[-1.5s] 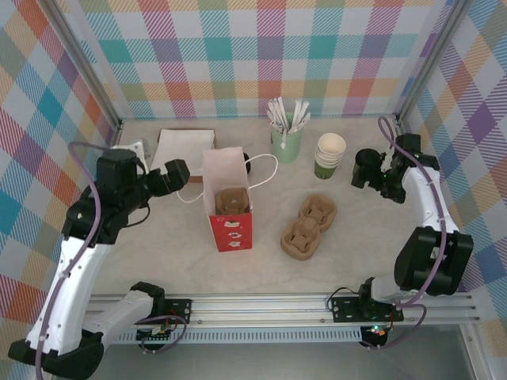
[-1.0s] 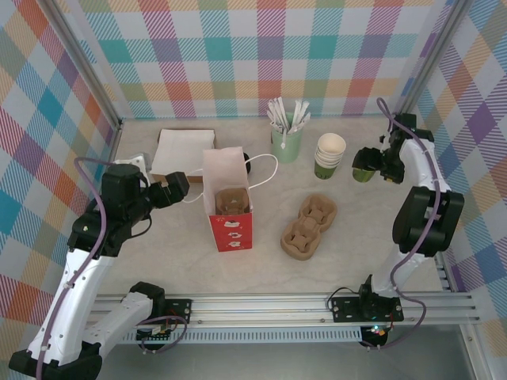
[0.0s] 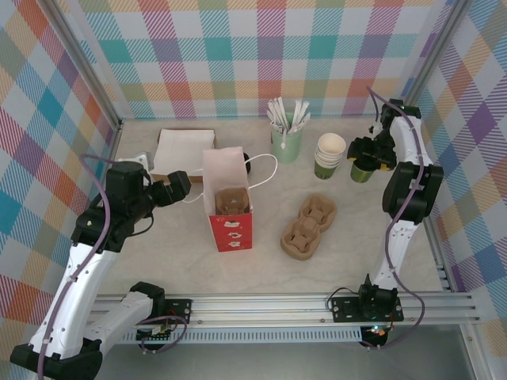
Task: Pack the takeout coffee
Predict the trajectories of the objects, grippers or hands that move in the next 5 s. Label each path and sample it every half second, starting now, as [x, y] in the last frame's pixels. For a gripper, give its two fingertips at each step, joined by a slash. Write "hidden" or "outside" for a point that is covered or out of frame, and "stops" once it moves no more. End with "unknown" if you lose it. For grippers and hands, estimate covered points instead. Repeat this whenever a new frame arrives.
green coffee cup with black lid: [364, 165] [365, 165] [365, 165] [365, 165] [366, 166] [369, 171] [366, 187] [355, 194] [332, 189] [305, 178] [278, 168]
red paper bag with white handles: [228, 200] [228, 200] [228, 200] [228, 200] [228, 200] [228, 200] [228, 200] [228, 200] [231, 200] [235, 201] [240, 203]
robot's left gripper: [154, 187]/[183, 178] [154, 187]/[183, 178] [154, 187]/[184, 178] [154, 187]/[184, 178] [155, 187]/[184, 178] [166, 170]/[194, 164] [188, 146]/[214, 155] [208, 146]/[219, 154] [217, 150]/[217, 150] [225, 152]/[225, 152] [224, 154]/[224, 154]
robot's right gripper: [352, 161]/[377, 168] [353, 161]/[379, 168] [351, 161]/[377, 167] [351, 163]/[377, 167] [353, 163]/[376, 166] [357, 166]/[381, 169] [352, 190]/[376, 194] [339, 194]/[363, 198] [332, 181]/[358, 184] [296, 170]/[322, 168] [266, 169]/[291, 164]

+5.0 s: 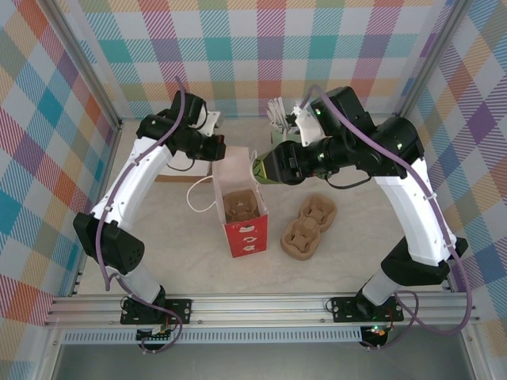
green coffee cup with black lid: [278, 168] [269, 177] [260, 186] [253, 197] [252, 207] [251, 207] [246, 205] [243, 206] [247, 206] [253, 203] [246, 202]
red paper bag with white handles: [240, 203] [244, 207] [248, 212] stops
brown pulp cup carrier: [242, 217] [246, 221] [249, 225] stops
robot's left gripper: [224, 154]/[224, 154] [221, 159]/[221, 159] [227, 158]/[227, 158] [226, 164]/[226, 164] [225, 165]/[225, 165] [222, 167]/[222, 167] stops
robot's right gripper: [267, 169]/[291, 164] [268, 164]/[294, 158] [239, 182]/[264, 174] [239, 202]/[265, 194] [234, 209]/[259, 201] [235, 209]/[260, 200] [229, 206]/[255, 197] [225, 210]/[250, 200] [231, 207]/[256, 197] [238, 204]/[264, 193] [229, 200]/[255, 191]

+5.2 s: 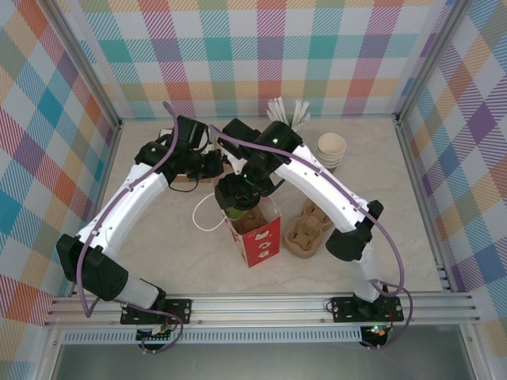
green coffee cup with black lid: [242, 203] [248, 205] [260, 208] [262, 212] [260, 217] [260, 220] [260, 222] [260, 224] stops
robot's right gripper: [226, 205]/[251, 196] [227, 205]/[252, 195] [247, 209]/[273, 201] [248, 214]/[273, 205] [248, 222]/[272, 212] [248, 224]/[272, 214] [249, 226]/[272, 217] [249, 229]/[273, 219] stops

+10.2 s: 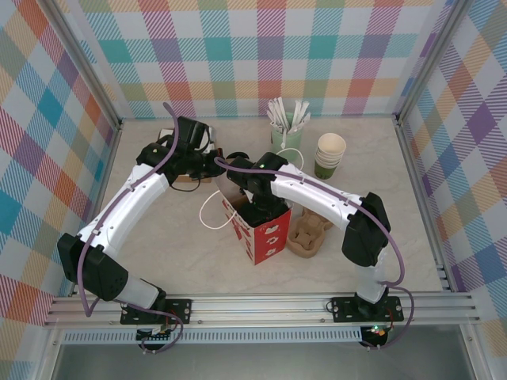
red paper bag with white handles: [253, 212] [253, 212] [253, 212] [253, 212] [253, 212] [253, 212] [253, 212] [253, 211] [253, 211] [254, 209] [253, 197]
brown pulp cup carrier: [254, 226] [254, 226] [254, 226] [254, 226] [254, 226] [254, 226] [254, 226] [255, 225] [256, 225] [256, 222] [254, 210]
robot's left gripper: [224, 167]/[224, 167] [224, 167]/[224, 167] [224, 167]/[224, 167] [223, 167]/[223, 167] [223, 167]/[224, 167] [223, 167]/[224, 167] [223, 167]/[224, 167] [224, 167]/[224, 167] [224, 167]/[224, 167] [224, 167]/[224, 167] [225, 155]/[226, 154]
robot's right gripper: [250, 229]/[273, 219] [249, 229]/[272, 219] [251, 232]/[273, 222] [251, 238]/[273, 227] [251, 240]/[273, 229] [251, 240]/[272, 230] [251, 240]/[272, 230] [248, 239]/[274, 227] [242, 222]/[270, 210] [242, 200]/[272, 189] [280, 172]/[311, 165]

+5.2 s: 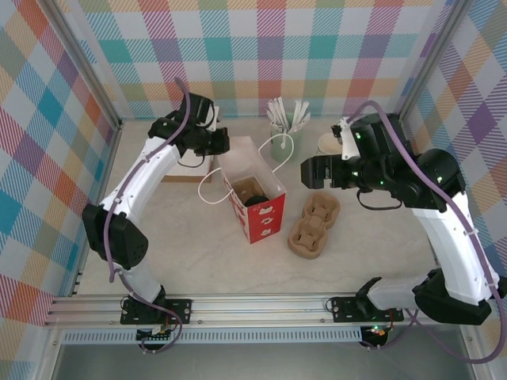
red paper bag with white handles: [251, 189] [248, 172] [251, 168] stops
brown pulp cup carrier: [253, 203] [252, 188] [253, 184] stops
robot's left gripper: [225, 146]/[226, 146] [221, 128]/[222, 128] [217, 127]/[226, 125] [191, 128]/[212, 124] [167, 167]/[192, 162] [158, 172]/[184, 166] stops
robot's right gripper: [304, 171]/[337, 167] [322, 187]/[357, 186] [323, 189]/[357, 189] [316, 172]/[341, 172] [298, 165]/[318, 152] [288, 161]/[302, 143] [283, 147]/[293, 132] [281, 137]/[284, 132] [283, 136]/[284, 135] [282, 145]/[288, 135] [273, 139]/[280, 128]

